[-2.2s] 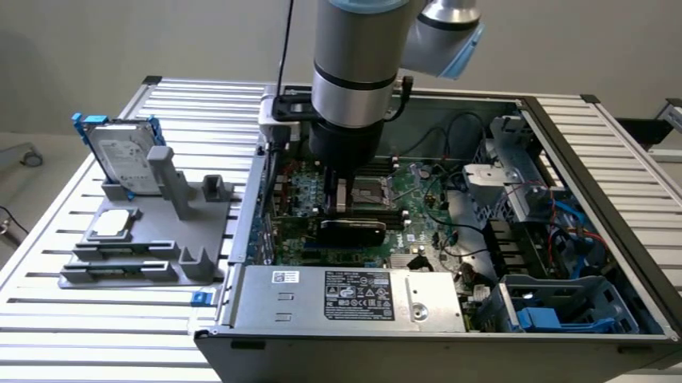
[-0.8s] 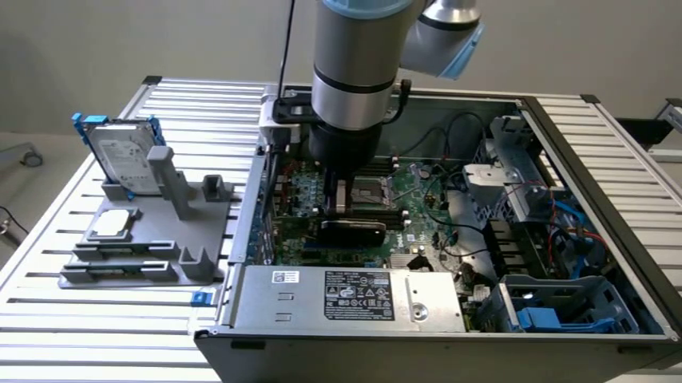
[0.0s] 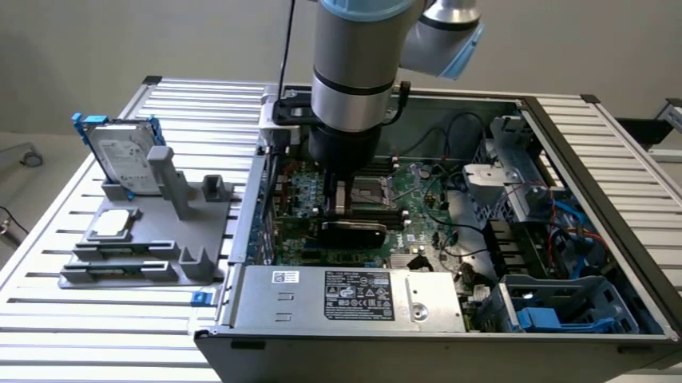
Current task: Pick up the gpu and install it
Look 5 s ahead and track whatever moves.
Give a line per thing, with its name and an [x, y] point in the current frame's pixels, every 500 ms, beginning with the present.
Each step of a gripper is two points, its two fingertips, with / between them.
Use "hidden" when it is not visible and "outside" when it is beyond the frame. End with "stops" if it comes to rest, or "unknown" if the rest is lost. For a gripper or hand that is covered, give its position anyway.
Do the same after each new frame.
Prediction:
gripper: [331, 217]/[331, 217] [331, 214]/[331, 214] [327, 210]/[327, 210] [318, 209]/[318, 209] [309, 209]/[309, 210] [303, 212]/[303, 212] [297, 213]/[297, 213] [292, 212]/[292, 212] [289, 210]/[289, 210] [285, 208]/[285, 209] [282, 208]/[282, 208]

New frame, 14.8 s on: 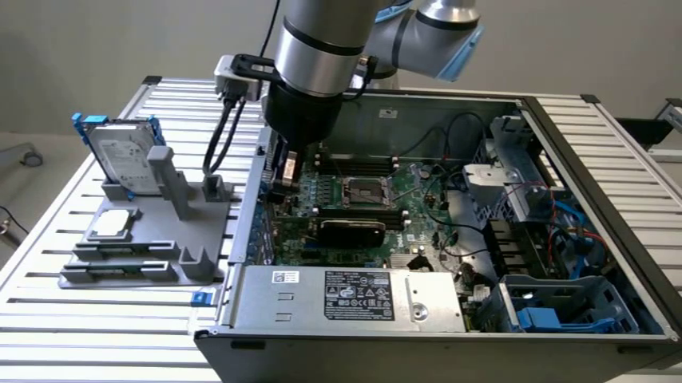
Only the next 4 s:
gripper: [276, 199]/[276, 199] [276, 200]/[276, 200] [276, 199]/[276, 199] [280, 193]/[280, 193] [287, 192]/[287, 193] [299, 194]/[299, 194] [313, 195]/[313, 195] [328, 196]/[328, 196] [336, 197]/[336, 197]

